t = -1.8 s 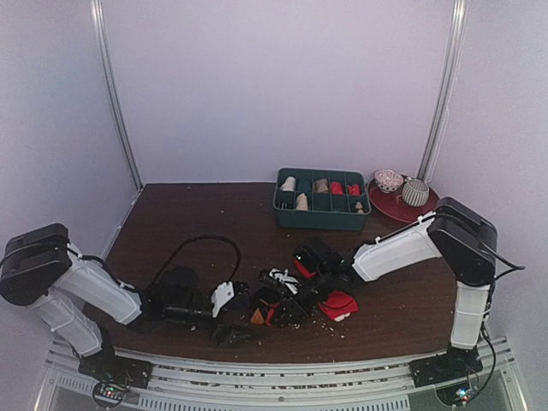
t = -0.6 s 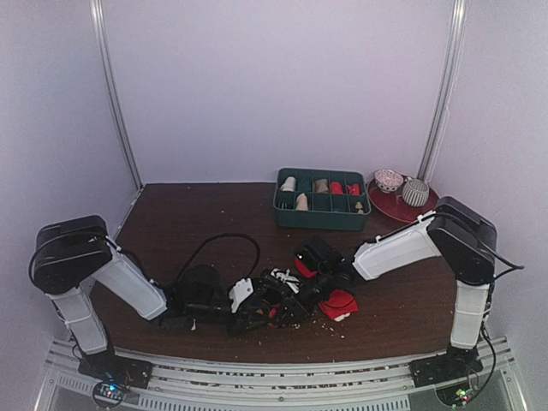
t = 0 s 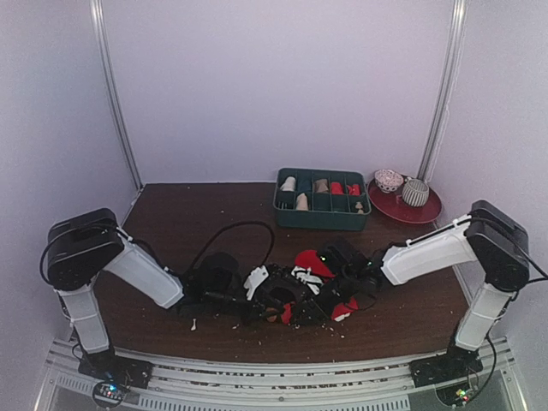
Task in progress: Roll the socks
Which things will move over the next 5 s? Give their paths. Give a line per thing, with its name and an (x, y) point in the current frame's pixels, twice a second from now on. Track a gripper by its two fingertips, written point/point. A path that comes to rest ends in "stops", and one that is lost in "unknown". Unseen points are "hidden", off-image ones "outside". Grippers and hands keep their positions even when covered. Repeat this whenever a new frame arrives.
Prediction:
black argyle socks: (278, 309) (276, 309) (273, 308) (270, 306) (265, 303) (265, 303) (265, 304) (269, 304) (274, 303) stops
left gripper: (279, 313)/(277, 310) (276, 312)/(275, 309) (274, 312)/(273, 309) (266, 318)/(266, 308) (254, 318)/(254, 311) (259, 314)/(256, 309) (265, 315)/(262, 311) (268, 312)/(266, 309) (273, 307)/(271, 304) (275, 306)/(274, 302) (270, 312)/(270, 306)
right gripper: (294, 325)/(290, 319) (292, 325)/(288, 316) (290, 325)/(285, 313) (282, 321)/(277, 311) (275, 316)/(271, 309) (273, 315)/(269, 309) (272, 316)/(268, 309) (276, 315)/(273, 308) (289, 316)/(285, 307) (296, 319)/(291, 309) (288, 317)/(284, 309)

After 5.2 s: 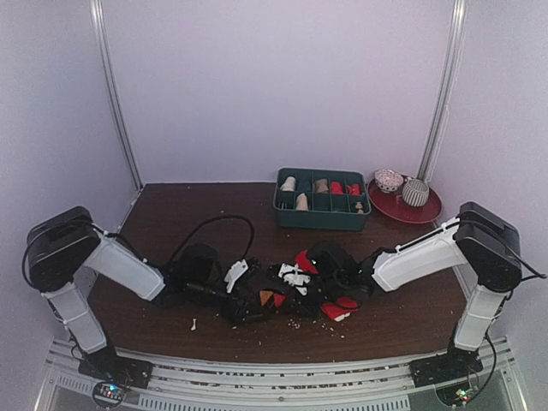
left gripper: (266, 316)/(266, 308) (262, 314)/(259, 307) (269, 314)/(265, 309) (271, 309)/(268, 305) (268, 306)/(266, 302) (266, 306)/(264, 302) (266, 306)/(265, 302) (267, 306)/(265, 302) (267, 306)/(265, 302) (267, 305)/(265, 301) (253, 288)/(255, 284)
right gripper: (284, 313)/(281, 307) (279, 315)/(276, 309) (279, 316)/(275, 310) (279, 316)/(275, 310) (278, 317)/(275, 311) (278, 318)/(275, 312) (283, 316)/(274, 305) (283, 314)/(269, 306) (281, 315)/(267, 310) (281, 316)/(267, 312) (283, 308)/(270, 302)

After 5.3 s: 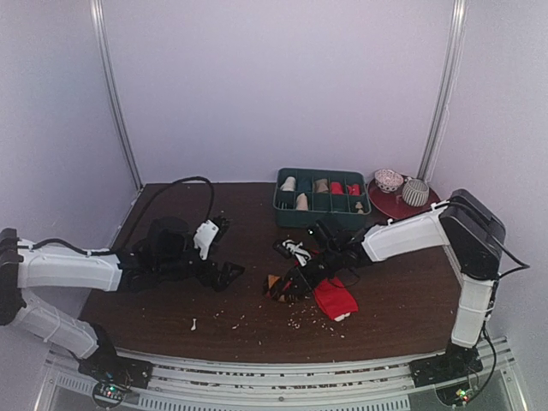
black argyle socks: (282, 289) (307, 208) (326, 186) (335, 197) (337, 201) (338, 203) stops
left gripper: (240, 273)/(244, 268) (228, 260)/(234, 254) (229, 259)/(235, 253) (232, 259)/(238, 254) (234, 262)/(240, 257) (236, 263)/(242, 258) (238, 265)/(244, 259) (239, 267)/(245, 261) stops
right gripper: (284, 301)/(271, 292) (309, 219)/(303, 208) (324, 195)/(321, 185) (334, 204)/(331, 197) (338, 206)/(334, 201) (340, 207)/(336, 203) (343, 207)/(337, 203) (344, 207)/(339, 203) (345, 206)/(339, 203) (348, 206)/(341, 202) (351, 207)/(344, 202)

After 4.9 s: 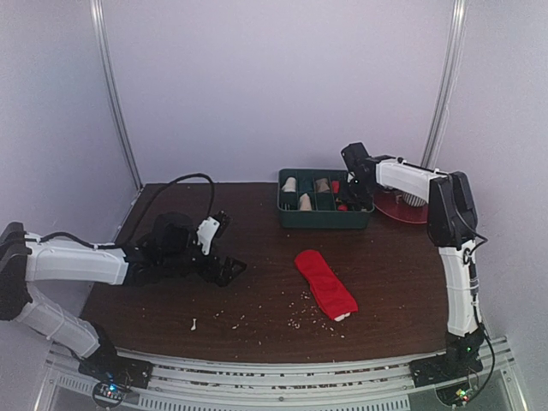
red socks: (326, 286) (326, 286) (326, 286) (326, 286) (312, 290) (293, 295) stops
left gripper: (241, 270)/(247, 265) (240, 269)/(246, 264) (237, 260)/(243, 254) (238, 262)/(244, 257) (235, 268)/(241, 263) (232, 274)/(237, 269) (235, 279)/(240, 273) (243, 292)/(247, 287) (260, 319)/(263, 315) (274, 323)/(275, 319) (281, 325)/(281, 320)
right gripper: (351, 206)/(343, 202) (353, 207)/(345, 203) (342, 237)/(333, 226) (342, 292)/(334, 281) (325, 314)/(317, 305) (302, 323)/(294, 314) (297, 332)/(290, 322) (292, 336)/(287, 326) (290, 326)/(286, 322) stops

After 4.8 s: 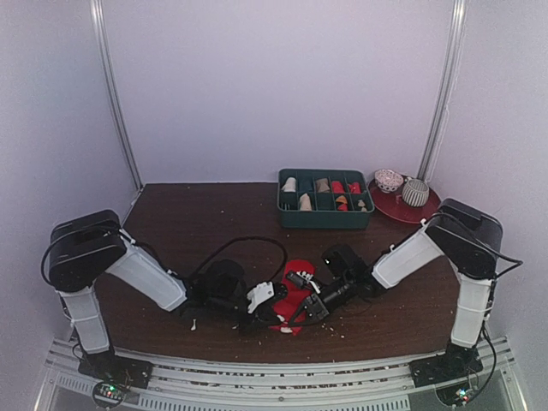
left gripper: (281, 325)/(281, 320) (281, 325)/(281, 321) (282, 325)/(282, 321) (281, 326)/(282, 321) (275, 329)/(277, 323) (269, 331)/(271, 326) (276, 338)/(278, 331) (286, 342)/(286, 335) (288, 333)/(287, 328) (287, 334)/(287, 329) (283, 336)/(284, 332)
right gripper: (290, 325)/(288, 322) (294, 329)/(290, 323) (298, 333)/(293, 324) (301, 336)/(295, 326) (295, 335)/(291, 328) (290, 334)/(287, 330) (290, 333)/(287, 329) (291, 331)/(289, 328) (292, 331)/(290, 328) (303, 323)/(300, 318) (305, 335)/(300, 325)

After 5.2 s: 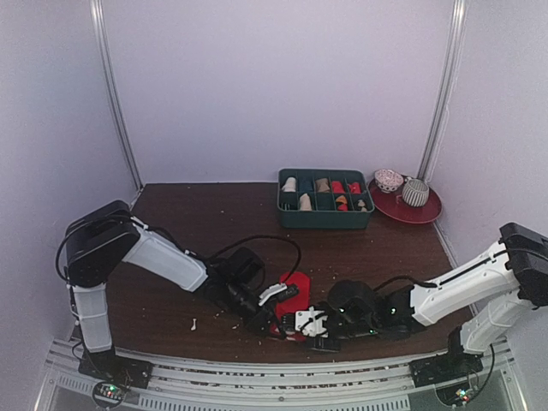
red socks: (291, 306) (291, 306) (294, 306) (293, 316) (294, 317) (298, 316) (296, 318) (293, 321) (292, 322) stops
left gripper: (283, 337)/(284, 333) (283, 336)/(283, 332) (276, 333)/(280, 327) (266, 329)/(271, 325) (271, 353)/(274, 348) (284, 348)/(285, 343) (286, 346)/(288, 342) (281, 349)/(285, 346) (280, 349)/(284, 346) (269, 341)/(280, 335) (272, 352)/(279, 347)
right gripper: (303, 344)/(298, 332) (299, 348)/(293, 338) (302, 345)/(290, 332) (292, 347)/(289, 343) (292, 346)/(289, 343) (297, 343)/(294, 339) (312, 341)/(307, 337) (316, 347)/(310, 341) (307, 356)/(300, 346) (304, 356)/(292, 346) (297, 353)/(291, 348)

